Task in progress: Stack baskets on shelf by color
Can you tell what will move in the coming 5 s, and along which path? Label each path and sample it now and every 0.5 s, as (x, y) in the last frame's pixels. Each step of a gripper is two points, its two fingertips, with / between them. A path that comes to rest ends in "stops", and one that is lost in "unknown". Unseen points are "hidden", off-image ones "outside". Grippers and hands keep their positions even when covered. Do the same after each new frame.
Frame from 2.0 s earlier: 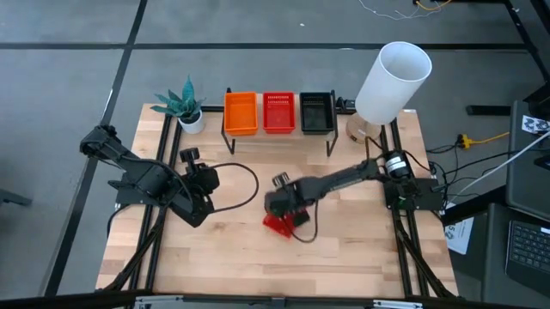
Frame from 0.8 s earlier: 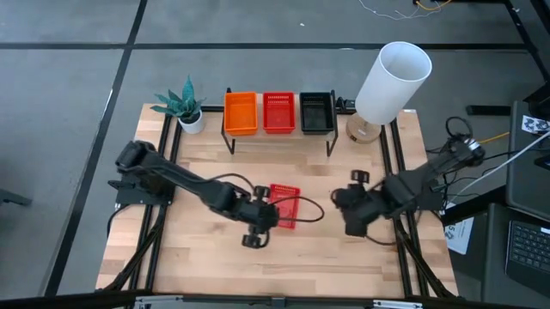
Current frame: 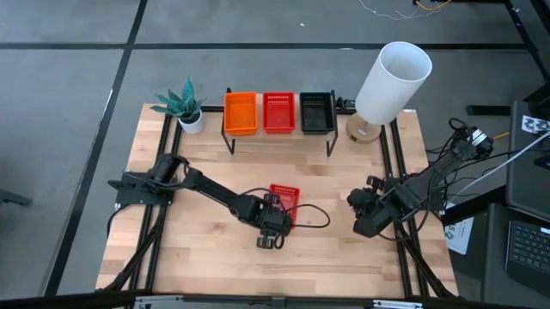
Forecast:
red plastic basket: (283, 206) (282, 199) (286, 126) (277, 99) (279, 105) (279, 108) (279, 111) stops
robot's left gripper: (278, 219)/(277, 227) (277, 222)/(277, 222) (286, 146)/(286, 146) (276, 120)/(276, 120) (280, 125)/(280, 125) (279, 126)/(279, 126) (278, 125)/(278, 125) (278, 121)/(278, 127) (276, 118)/(277, 124) (234, 149)/(233, 156) (226, 177)/(225, 183)
robot's right gripper: (353, 211)/(356, 201) (350, 210)/(353, 201) (349, 208)/(352, 199) (350, 208)/(352, 199) (349, 207)/(351, 198) (349, 207)/(351, 198) (349, 207)/(351, 198) (349, 207)/(352, 198) (350, 208)/(352, 199) (333, 218)/(333, 208) (328, 219)/(325, 209)

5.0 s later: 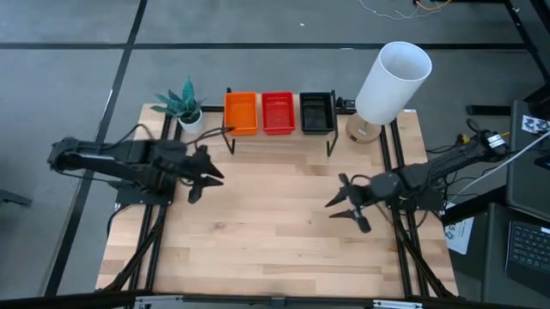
robot's right gripper: (328, 219)/(325, 209) (345, 212)/(340, 202) (349, 210)/(345, 200) (349, 212)/(344, 203) (353, 220)/(347, 211) (360, 197)/(356, 186) stops

